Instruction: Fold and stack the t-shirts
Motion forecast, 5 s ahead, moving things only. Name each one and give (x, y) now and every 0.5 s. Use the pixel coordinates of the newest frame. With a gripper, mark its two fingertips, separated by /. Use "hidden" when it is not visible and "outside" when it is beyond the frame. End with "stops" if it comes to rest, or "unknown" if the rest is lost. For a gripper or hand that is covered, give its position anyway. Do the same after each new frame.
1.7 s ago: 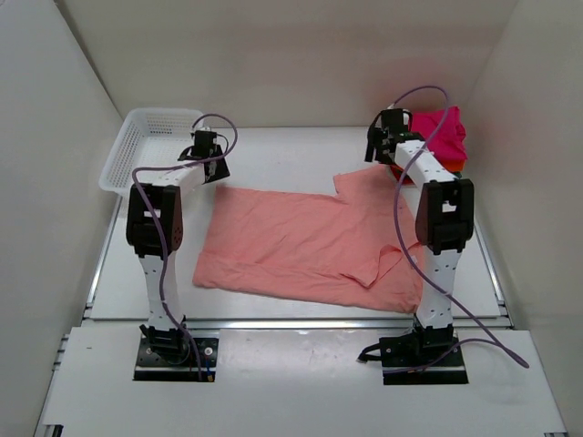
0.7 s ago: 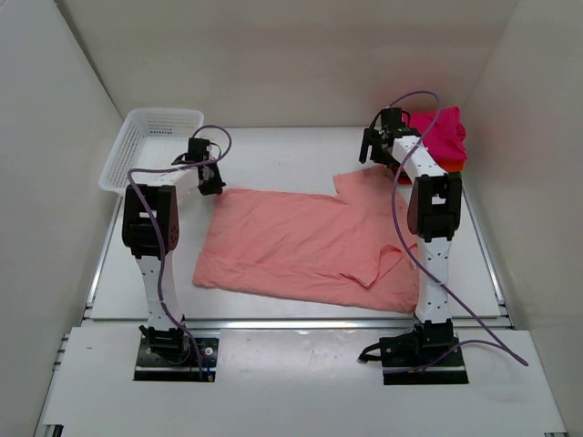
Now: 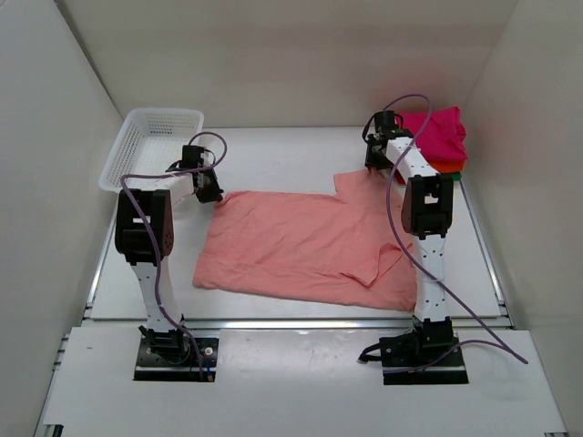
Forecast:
salmon pink t-shirt: (314, 244) (314, 246) (314, 248) (314, 256) (313, 260) (313, 264) (312, 266) (312, 267) (312, 268) (301, 253) (286, 241)
robot's left gripper: (221, 199)/(221, 199) (216, 210)/(216, 210) (213, 209)/(213, 209) (210, 212)/(210, 212) (202, 210)/(202, 210) (203, 235)/(203, 235) (203, 235)/(203, 235) (198, 244)/(207, 241) (221, 229)/(227, 228) (241, 260)/(243, 260) (246, 296)/(246, 296)
robot's right gripper: (369, 168)/(376, 168) (371, 171)/(373, 171) (390, 187)/(393, 187) (398, 218)/(400, 219) (400, 243)/(403, 243) (397, 261)/(400, 262) (408, 268)/(411, 269) (393, 280)/(405, 285) (387, 271)/(402, 277) (366, 246)/(381, 250) (302, 179)/(317, 178)

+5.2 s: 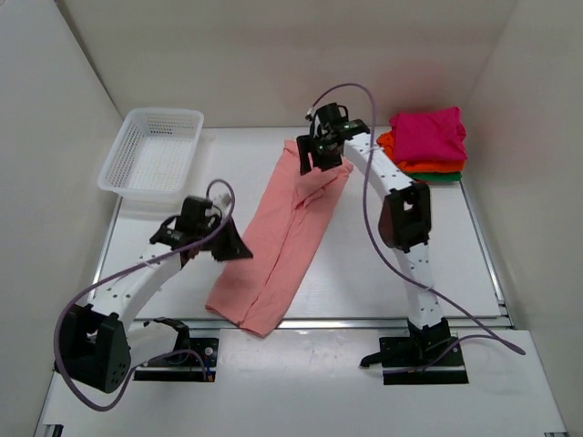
salmon pink t-shirt: (281, 239) (281, 238) (283, 236) (292, 235) (296, 231) (297, 229) (297, 229) (297, 229) (297, 230) (298, 217) (300, 197)
robot's left gripper: (252, 255)/(252, 255) (275, 200)/(275, 200) (284, 201)/(284, 201) (275, 203)/(275, 203) (290, 165)/(290, 165) (273, 151)/(274, 151) (240, 296)/(247, 294) (244, 302)/(251, 298) (254, 305)/(257, 304) (264, 277)/(264, 277) (269, 207)/(269, 207)
robot's right gripper: (303, 173)/(322, 170) (301, 236)/(303, 236) (282, 292)/(283, 292) (325, 277)/(327, 276) (314, 283)/(316, 282) (320, 252)/(335, 246) (340, 299)/(359, 306) (316, 306)/(333, 315) (320, 315)/(322, 316) (324, 289)/(326, 289) (328, 223)/(329, 224)

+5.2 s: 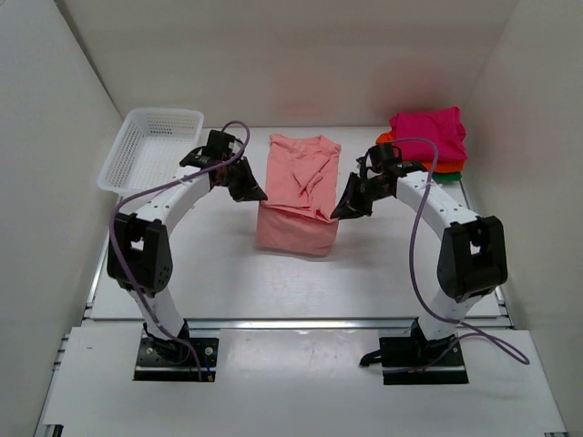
salmon pink t-shirt: (300, 195) (300, 193) (300, 190) (301, 186) (301, 182) stops
robot's left gripper: (266, 198)/(266, 198) (270, 187)/(270, 187) (271, 183)/(271, 183) (275, 177)/(277, 175) (265, 167)/(273, 158) (256, 204)/(265, 196) (258, 228)/(265, 221) (274, 206)/(279, 198) (262, 245)/(268, 239) (250, 209)/(254, 201) (259, 207)/(261, 202)
robot's right gripper: (331, 218)/(333, 219) (327, 202)/(329, 203) (325, 189)/(327, 190) (327, 187)/(331, 190) (332, 156)/(347, 168) (321, 203)/(326, 205) (308, 221)/(310, 222) (314, 231)/(315, 232) (319, 227)/(320, 228) stops

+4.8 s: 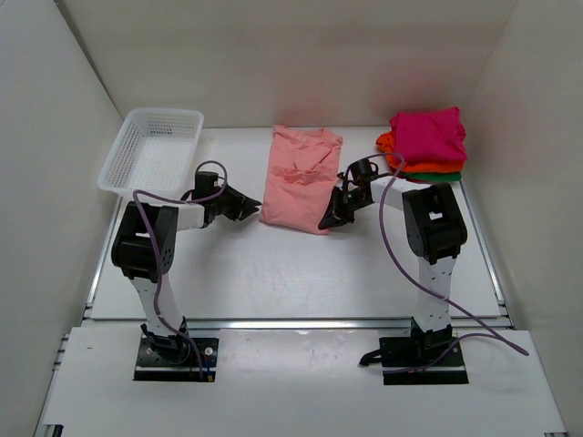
salmon pink t-shirt: (302, 179) (302, 179) (297, 185) (289, 202) (289, 211) (290, 212) (290, 212) (291, 240) (291, 243) (291, 235) (291, 223)
robot's left gripper: (257, 208)/(259, 203) (263, 213)/(265, 208) (265, 226)/(265, 226) (260, 248)/(260, 248) (247, 261)/(250, 257) (251, 265)/(259, 256) (260, 269)/(268, 261) (255, 285)/(255, 285) (247, 289)/(247, 288) (251, 245)/(251, 245) (248, 205)/(248, 204)
robot's right gripper: (320, 227)/(321, 228) (320, 227)/(322, 228) (321, 227)/(322, 228) (323, 242)/(324, 243) (320, 251)/(333, 255) (333, 262)/(353, 271) (325, 259)/(334, 264) (329, 291)/(331, 292) (333, 301)/(335, 302) (336, 229)/(338, 230) (322, 184)/(324, 185)

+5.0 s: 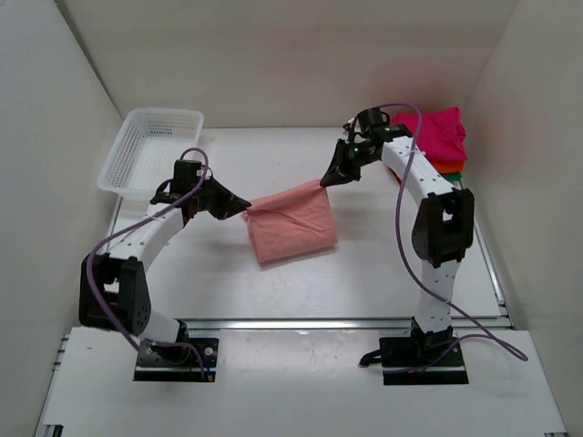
salmon pink t-shirt: (291, 222) (285, 219) (281, 218) (281, 218) (281, 218) (282, 219) (283, 219) (290, 209) (296, 206) stops
robot's left gripper: (248, 205)/(248, 204) (239, 202)/(240, 200) (228, 171)/(236, 148) (239, 201)/(248, 180) (232, 192)/(241, 172) (227, 195)/(235, 175) (226, 198)/(234, 178) (227, 200)/(235, 180) (234, 195)/(242, 176) (264, 167)/(271, 150) (278, 189)/(281, 169)
robot's right gripper: (322, 184)/(324, 185) (304, 183)/(312, 187) (322, 168)/(331, 172) (300, 175)/(313, 178) (301, 178)/(311, 181) (290, 182)/(297, 184) (296, 184)/(298, 184) (304, 169)/(305, 170) (318, 174)/(319, 175) (331, 172)/(336, 174) (295, 205)/(295, 205)

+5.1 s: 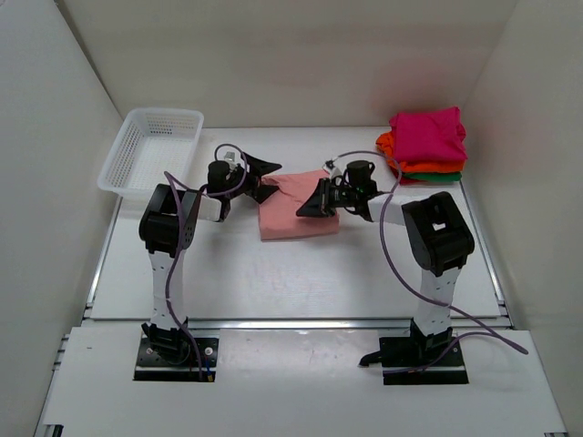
salmon pink t-shirt: (297, 205) (297, 203) (295, 203) (299, 203) (303, 203) (295, 206) (290, 210) (290, 210) (289, 211) (318, 180) (372, 132)
robot's left gripper: (277, 187)/(280, 167) (270, 181)/(271, 160) (304, 210)/(304, 188) (275, 220)/(276, 198) (280, 194)/(280, 171) (294, 197)/(291, 173) (276, 216)/(275, 192) (275, 219)/(278, 196) (275, 219)/(278, 197) (265, 191)/(268, 170) (252, 199)/(256, 180)
robot's right gripper: (296, 211)/(297, 212) (321, 225)/(322, 226) (317, 225)/(318, 226) (318, 212)/(331, 221) (341, 196)/(352, 203) (317, 218)/(322, 222) (322, 205)/(341, 217) (305, 199)/(325, 209) (300, 210)/(304, 213) (323, 175)/(325, 176) (376, 130)/(380, 129)

